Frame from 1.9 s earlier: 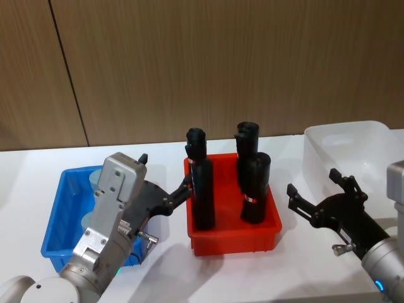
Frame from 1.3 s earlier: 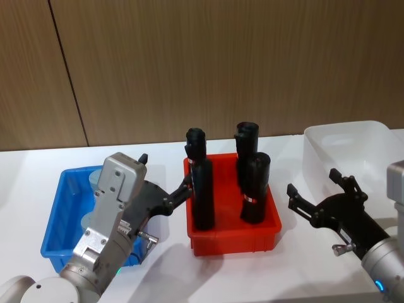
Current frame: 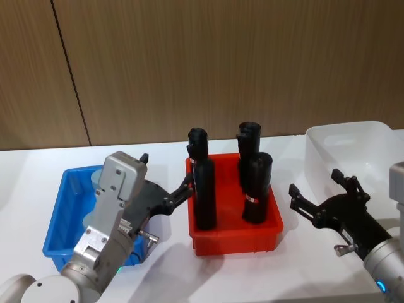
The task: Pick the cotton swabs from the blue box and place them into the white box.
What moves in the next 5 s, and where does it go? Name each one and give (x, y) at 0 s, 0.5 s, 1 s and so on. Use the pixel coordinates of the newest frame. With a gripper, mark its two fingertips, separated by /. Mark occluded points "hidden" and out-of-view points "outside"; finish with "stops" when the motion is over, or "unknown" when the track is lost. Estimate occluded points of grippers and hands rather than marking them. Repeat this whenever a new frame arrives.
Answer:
cotton swab jar with blue lid: (98, 230) hidden hidden (98, 230) (98, 230) (98, 230) (98, 230) (99, 229) (100, 225) (102, 221) (121, 203)
robot's left gripper: (144, 161)/(185, 180) (121, 169)/(161, 183) (92, 181)/(131, 188) (85, 190)/(122, 193) (86, 202)/(122, 201) (81, 211)/(119, 209) (76, 218)/(114, 216) (79, 222)/(116, 220) (88, 221)/(120, 221) (91, 217)/(116, 218) (97, 187)/(123, 190)

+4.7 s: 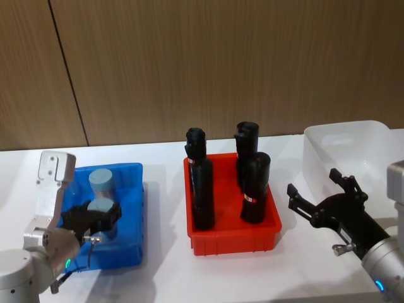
cotton swab jar with blue lid: (103, 219) (133, 192) (164, 166) (197, 147) (227, 141) (238, 138) (241, 138) stops
robot's left gripper: (91, 209)/(116, 211) (108, 170)/(134, 175) (142, 143)/(167, 151) (190, 128)/(212, 137) (220, 121)/(241, 130) (231, 118)/(252, 128) (234, 117)/(254, 127) stops
robot's right gripper: (290, 186)/(331, 172) (290, 186)/(331, 172) (290, 186)/(331, 172) (290, 186)/(331, 172) (290, 186)/(331, 172) (290, 186)/(331, 172) (279, 188)/(318, 170) (267, 180)/(303, 160) (259, 169)/(293, 152) (250, 163)/(283, 146) (243, 158)/(275, 141)

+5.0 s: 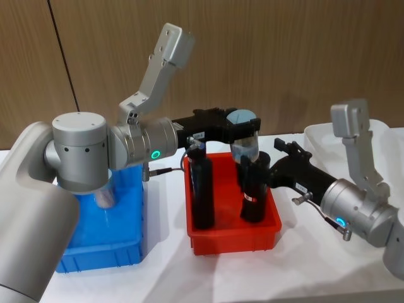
robot's right gripper: (243, 158)/(275, 141) (238, 153)/(270, 136) (233, 150)/(265, 133) (230, 148)/(261, 130) (230, 153)/(261, 134) (226, 159)/(256, 138) (222, 159)/(253, 138) (221, 153)/(250, 134) (225, 147)/(246, 135) (227, 145)/(247, 133) (228, 144)/(248, 133)

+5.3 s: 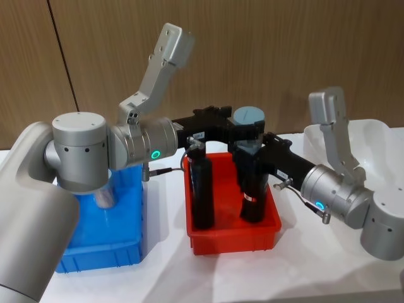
cotton swab jar with blue lid: (248, 132) (271, 130) (323, 130) (364, 137) (377, 158) (377, 183) (386, 196) (391, 201) stops
robot's right gripper: (231, 143)/(251, 132) (255, 140)/(277, 131) (303, 138)/(326, 130) (347, 144)/(371, 138) (365, 159)/(389, 155) (361, 166)/(390, 160) (358, 161)/(392, 154) (359, 145)/(396, 138) (364, 131)/(403, 123) (366, 125)/outside (366, 125)/outside

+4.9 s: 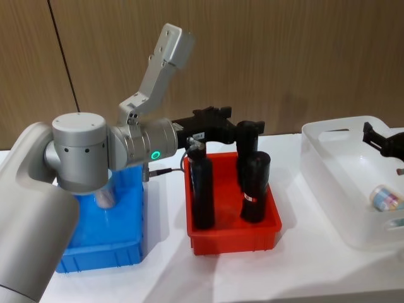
robot's left gripper: (229, 115)/(260, 129) (211, 125)/(243, 142) (187, 137)/(221, 156) (165, 150)/(202, 169) (147, 160)/(188, 179) stops
robot's right gripper: (367, 125)/outside (346, 140)/(386, 130) (314, 166)/(354, 153) (291, 185)/(332, 171) (290, 186)/(331, 172) (290, 186)/(331, 172) (290, 186)/(331, 172) (290, 186)/(331, 172) (290, 184)/(330, 169) (289, 177)/(324, 162) (278, 171)/(307, 155)

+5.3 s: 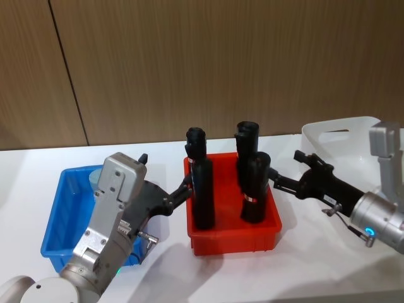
black garbage bag roll: (256, 187) (256, 187) (256, 187) (256, 187) (256, 187) (256, 187) (255, 184) (253, 172) (263, 149) (288, 123) (331, 112)
robot's right gripper: (270, 170)/(295, 153) (255, 169)/(279, 152) (247, 166)/(270, 150) (246, 163)/(269, 147) (244, 165)/(267, 149) (243, 165)/(265, 151) (243, 161)/(256, 152) (240, 149)/(252, 140) (246, 120)/(259, 110) (274, 93)/(290, 83) (317, 82)/(336, 73)

